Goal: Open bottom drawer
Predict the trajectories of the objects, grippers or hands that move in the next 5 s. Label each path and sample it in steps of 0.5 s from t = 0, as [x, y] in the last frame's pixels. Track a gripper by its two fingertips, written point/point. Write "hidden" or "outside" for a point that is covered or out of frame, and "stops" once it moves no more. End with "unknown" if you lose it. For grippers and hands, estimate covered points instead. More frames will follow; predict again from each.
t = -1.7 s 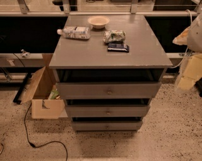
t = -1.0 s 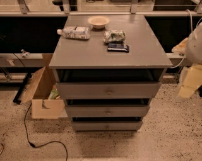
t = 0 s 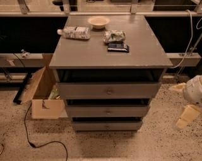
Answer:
robot gripper with yellow fingers: [169, 89]/[175, 129] [160, 98]/[165, 136] [149, 107]/[152, 141] [139, 114]/[143, 144] [137, 114]/[142, 144] [131, 117]/[137, 145] [127, 119]/[134, 145] [126, 120]/[130, 146] [126, 121]/[130, 145] [127, 121]/[130, 145] [127, 119]/[129, 143]

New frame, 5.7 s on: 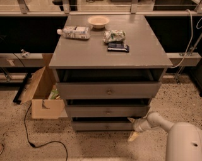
robot gripper with yellow fingers: [128, 118]/[129, 141] [126, 118]/[129, 141] [126, 117]/[129, 140] [126, 118]/[128, 138] [126, 118]/[128, 136] [126, 121]/[126, 131] [126, 125]/[126, 133] [126, 126]/[126, 134] [126, 125]/[126, 136] [126, 123]/[127, 139] [126, 120]/[128, 142]

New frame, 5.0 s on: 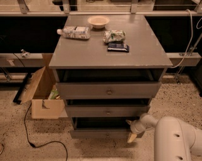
grey wooden drawer: [107, 128] [107, 128] [107, 128] [107, 131] [107, 133] [107, 135] [108, 136] [108, 137] stops
robot gripper with yellow fingers: [126, 120]/[128, 142] [125, 122]/[128, 146] [126, 126]/[128, 147] [126, 131]/[127, 143] [126, 135]/[127, 144] [127, 140]/[127, 149] [127, 142]/[127, 151] [127, 143]/[127, 153] [127, 144]/[127, 154] [127, 145]/[127, 155] [127, 146]/[127, 155]

